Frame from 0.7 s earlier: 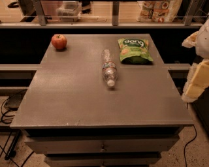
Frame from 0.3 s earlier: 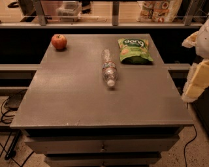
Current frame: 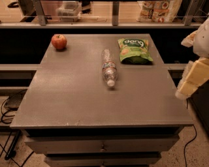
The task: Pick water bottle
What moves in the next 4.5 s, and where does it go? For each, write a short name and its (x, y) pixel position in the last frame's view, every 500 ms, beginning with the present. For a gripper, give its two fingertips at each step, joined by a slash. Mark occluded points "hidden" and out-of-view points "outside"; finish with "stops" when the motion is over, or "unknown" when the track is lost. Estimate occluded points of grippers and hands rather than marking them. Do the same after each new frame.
clear plastic water bottle: (109, 67) (109, 67) (109, 67) (109, 67) (109, 67) (109, 67) (109, 67) (106, 67) (107, 60) (112, 45)
robot gripper: (180, 97)/(178, 94) (159, 89)/(156, 86) (145, 84)/(143, 81) (133, 81)/(131, 78) (116, 78)/(115, 76) (104, 76)/(103, 73) (94, 77)/(93, 74) (96, 77)/(100, 71) (102, 71)/(108, 64) (109, 58)/(115, 52)

